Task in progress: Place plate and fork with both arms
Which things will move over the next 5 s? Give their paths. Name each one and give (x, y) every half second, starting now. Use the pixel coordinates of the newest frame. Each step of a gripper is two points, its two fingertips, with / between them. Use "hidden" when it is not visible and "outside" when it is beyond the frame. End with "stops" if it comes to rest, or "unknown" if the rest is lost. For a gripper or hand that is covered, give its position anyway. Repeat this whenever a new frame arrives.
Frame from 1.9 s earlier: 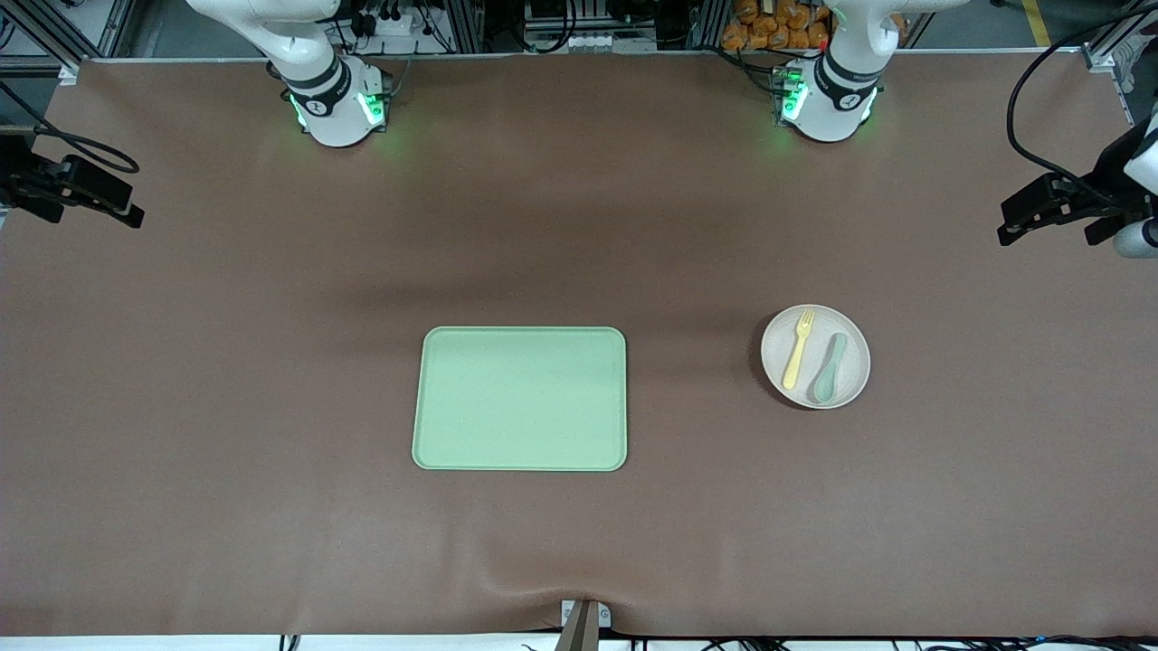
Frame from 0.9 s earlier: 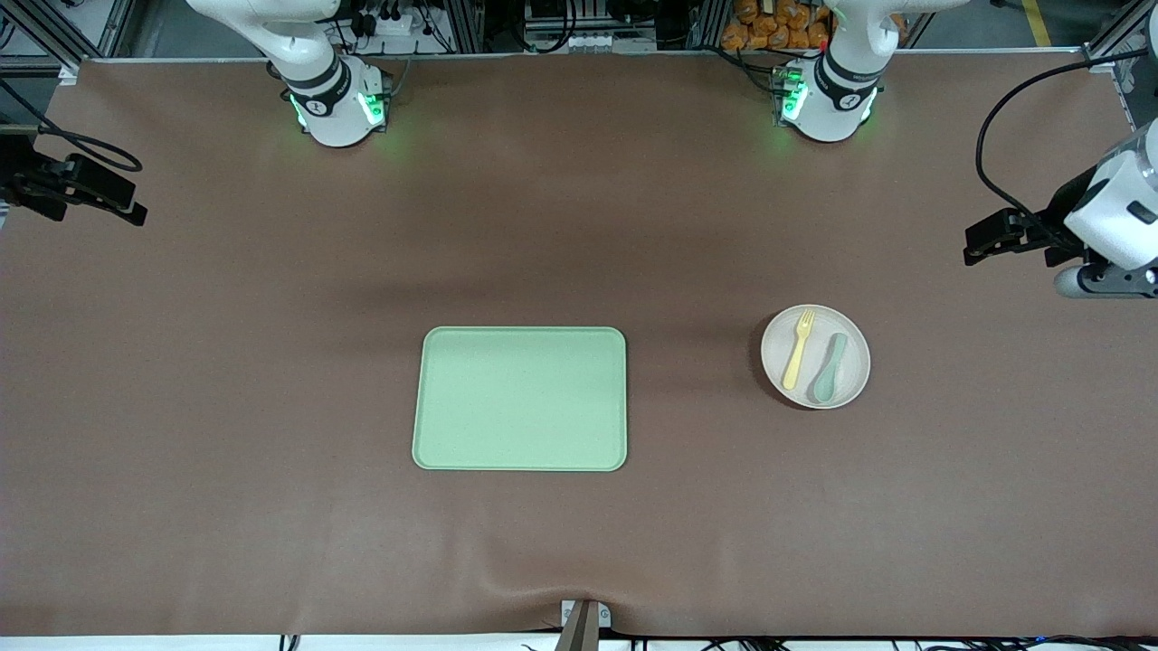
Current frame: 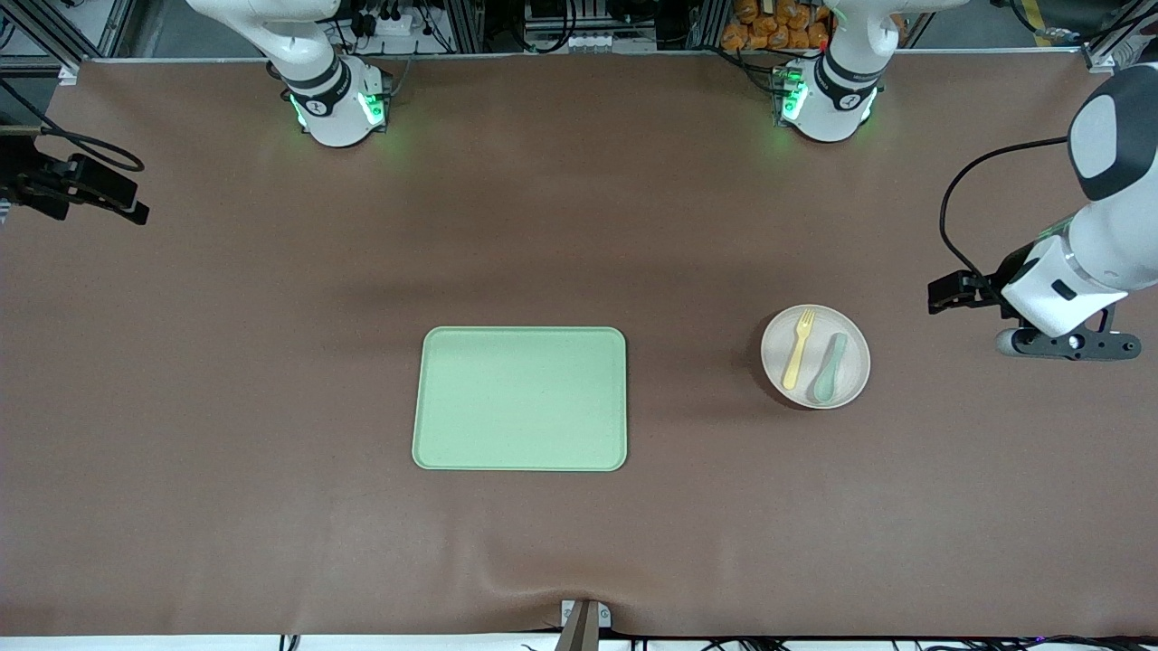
robot's left gripper: (933, 308)/(999, 311) (919, 329)/(980, 333) (909, 342)/(968, 349) (898, 346)/(954, 353) (885, 358)/(939, 367) (861, 367)/(911, 378) (864, 372)/(910, 387) (861, 377)/(902, 394) (850, 373)/(886, 390) (849, 376)/(875, 389) (851, 376)/(872, 386)

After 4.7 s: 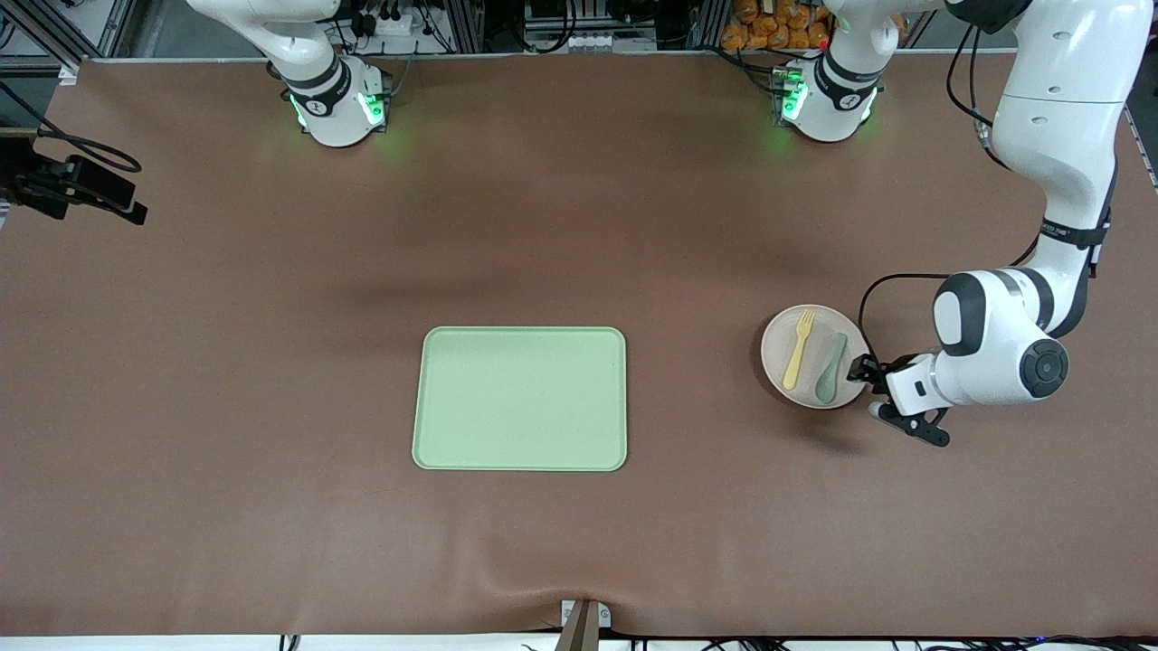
round beige plate: (814, 356) (814, 356) (813, 357) (810, 360) (792, 363) (759, 374) (710, 380) (643, 384) (596, 390) (567, 394) (563, 395)
yellow fork: (798, 349) (798, 349) (798, 350) (795, 355) (776, 358) (745, 368) (697, 374) (629, 379) (583, 388) (556, 391) (552, 391)
pale green spoon: (831, 369) (831, 369) (830, 369) (826, 371) (809, 374) (778, 387) (731, 392) (663, 392) (617, 396) (590, 398) (585, 398)
robot's left gripper: (849, 376)/(873, 388) (852, 376)/(869, 385) (855, 379)/(862, 383) (855, 381)/(857, 382) (837, 385)/(838, 386) (811, 400)/(812, 401) (762, 399)/(764, 400) (685, 394)/(687, 395) (640, 396)/(642, 396) (612, 391)/(614, 391) (607, 391)/(609, 391)
robot's right gripper: (69, 212)/(142, 217) (67, 212)/(140, 217) (73, 213)/(145, 217) (73, 213)/(145, 217) (73, 213)/(145, 217) (74, 213)/(145, 217) (74, 214)/(146, 218) (81, 218)/(152, 222) (118, 250)/(183, 255) (151, 284)/(212, 289) (181, 313)/(240, 312)

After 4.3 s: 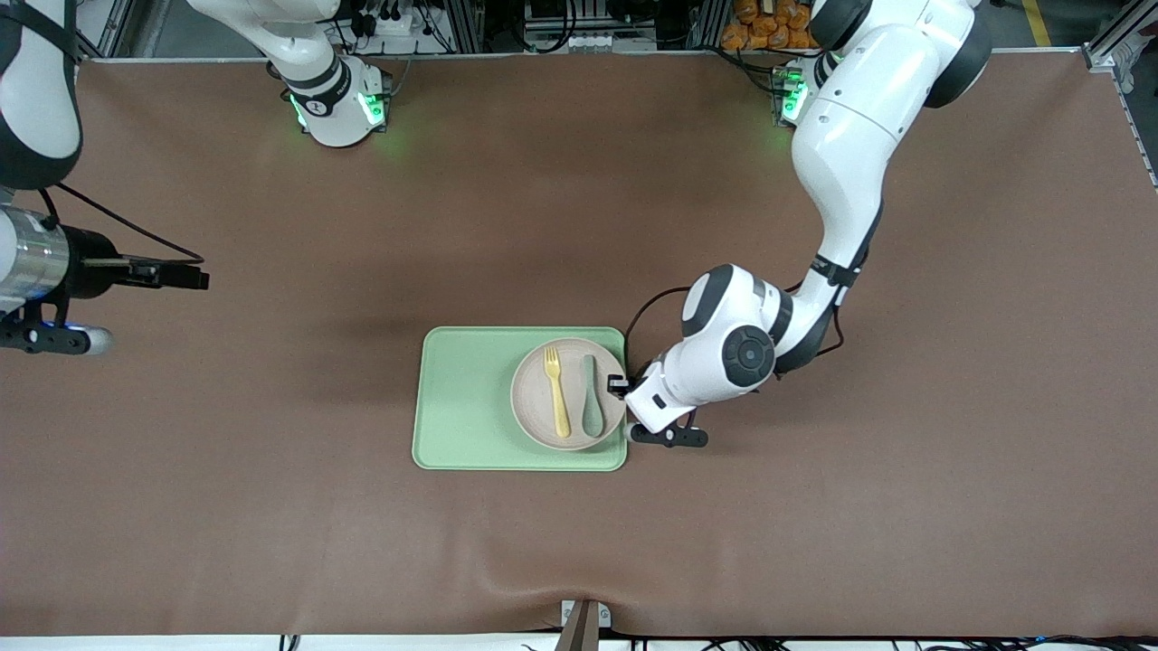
robot's left gripper: (621, 394)/(623, 394) (608, 391)/(610, 391) (606, 391)/(608, 391) (605, 393)/(607, 394) (592, 397)/(616, 399) (617, 407)/(667, 411) (753, 381)/(813, 381) (847, 344)/(914, 338) (908, 316)/(979, 307) (956, 307)/(1030, 294) (970, 306)/(1044, 291)
robot's right gripper: (143, 275)/(204, 281) (169, 305)/(228, 306) (212, 330)/(270, 326) (270, 348)/(328, 339) (299, 357)/(356, 346) (370, 395)/(426, 380) (483, 409)/(532, 396) (507, 400)/(546, 390) (522, 393)/(553, 385) stops

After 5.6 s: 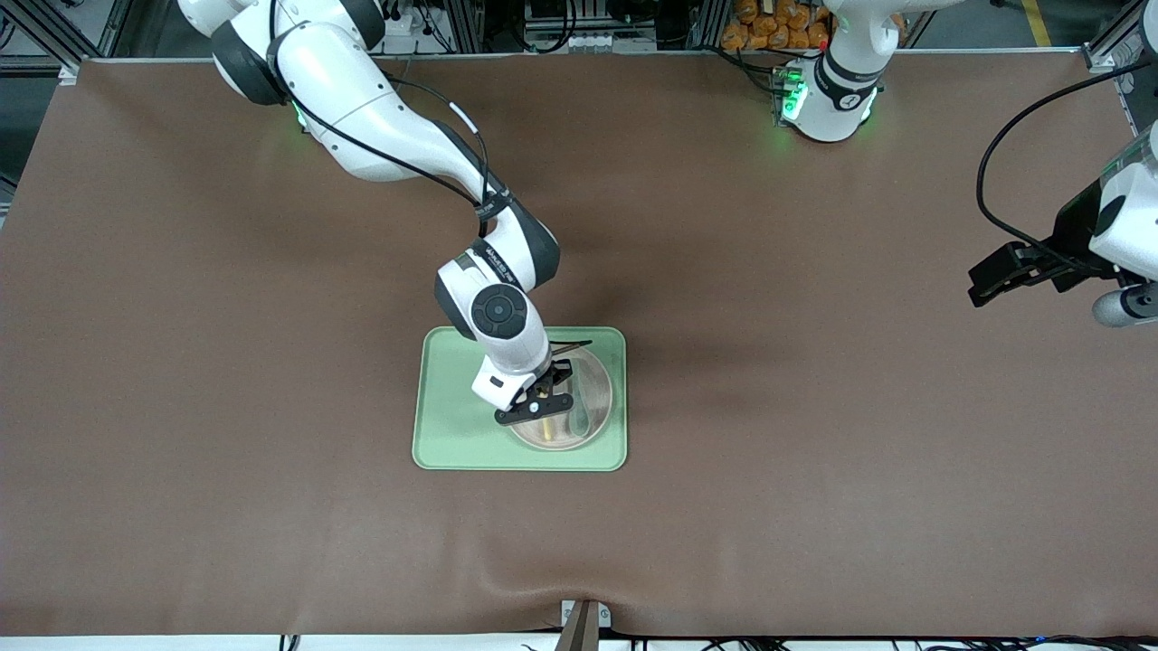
yellow fork: (543, 396) (516, 406) (479, 416) (464, 408) (469, 404) stops
robot's left gripper: (977, 300)/(1052, 285) (997, 267)/(1074, 254) (1007, 248)/(1083, 236) (1006, 244)/(1082, 232) stops
robot's right gripper: (538, 390)/(542, 389) (519, 396)/(523, 396) (475, 408)/(479, 408) (463, 399)/(467, 399) (467, 393)/(471, 393) (472, 391)/(480, 390) (455, 391)/(492, 390) (432, 385)/(478, 381) (357, 368)/(407, 366) (233, 336)/(286, 340) (160, 280)/(224, 282)

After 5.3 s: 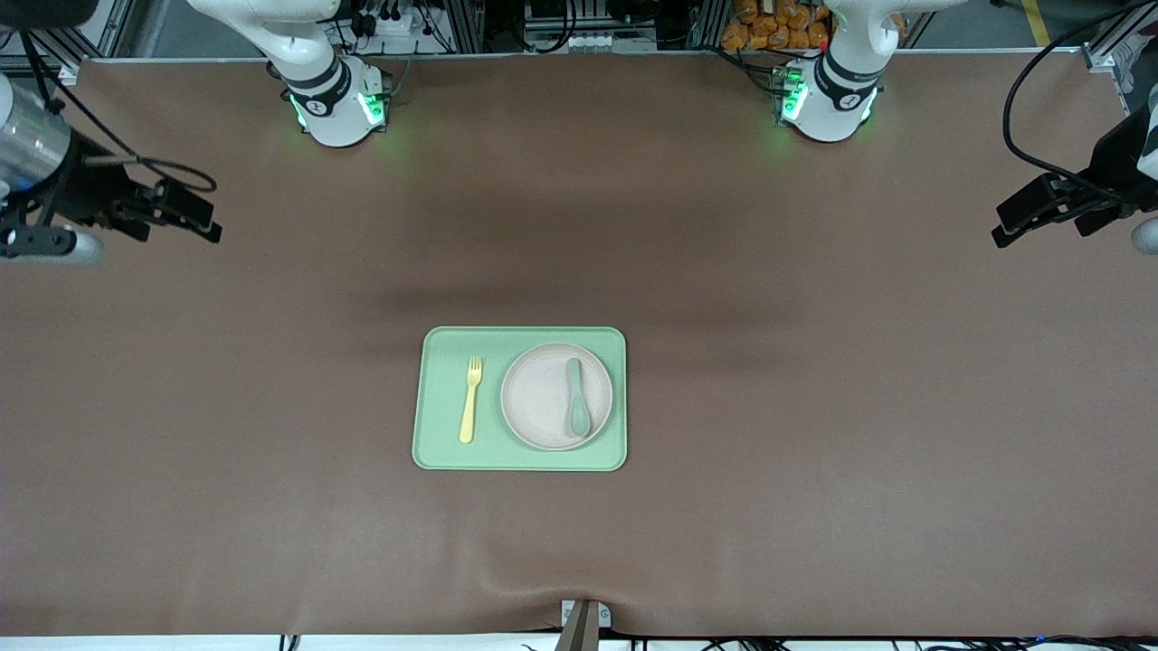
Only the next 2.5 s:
robot's right gripper: (150, 233)/(216, 234) (66, 221)/(141, 228) (64, 230)/(139, 237) (76, 240)/(151, 242) stops

